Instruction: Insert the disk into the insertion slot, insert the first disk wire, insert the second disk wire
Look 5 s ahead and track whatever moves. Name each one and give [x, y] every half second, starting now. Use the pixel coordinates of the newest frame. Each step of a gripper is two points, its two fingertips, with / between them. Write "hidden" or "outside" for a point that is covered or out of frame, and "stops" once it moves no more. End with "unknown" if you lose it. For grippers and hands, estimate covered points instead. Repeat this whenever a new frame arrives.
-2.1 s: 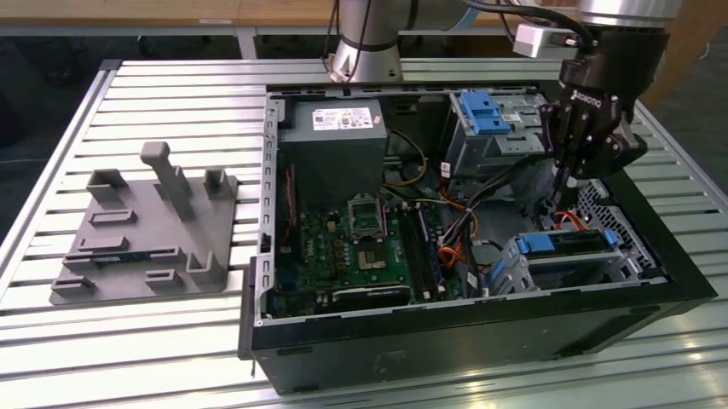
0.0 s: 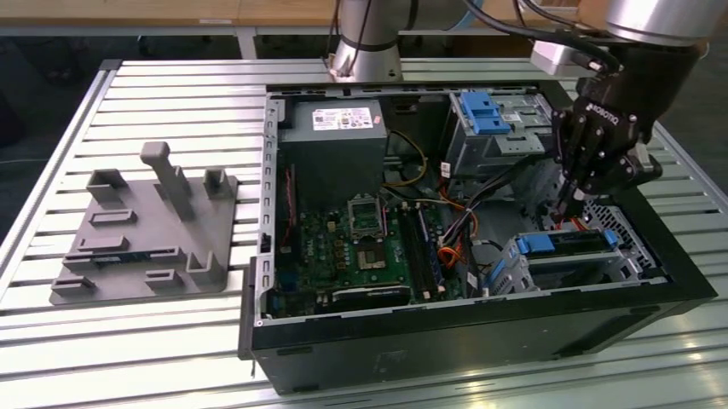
gripper: [563, 212]/[566, 215] [559, 208]/[562, 211] [560, 211]/[563, 214] [562, 214]/[565, 218] [564, 217]/[566, 221] [565, 220]/[567, 224] [567, 222]/[569, 226] stops

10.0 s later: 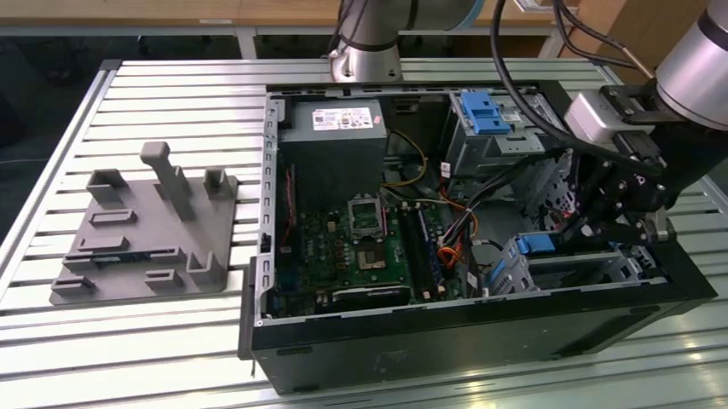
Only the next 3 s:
gripper: [569, 238]/[571, 242] [569, 233]/[574, 243] [578, 219]/[586, 234] [589, 205]/[598, 220] [601, 190]/[611, 205] [614, 174]/[625, 189] [619, 177]/[621, 181]

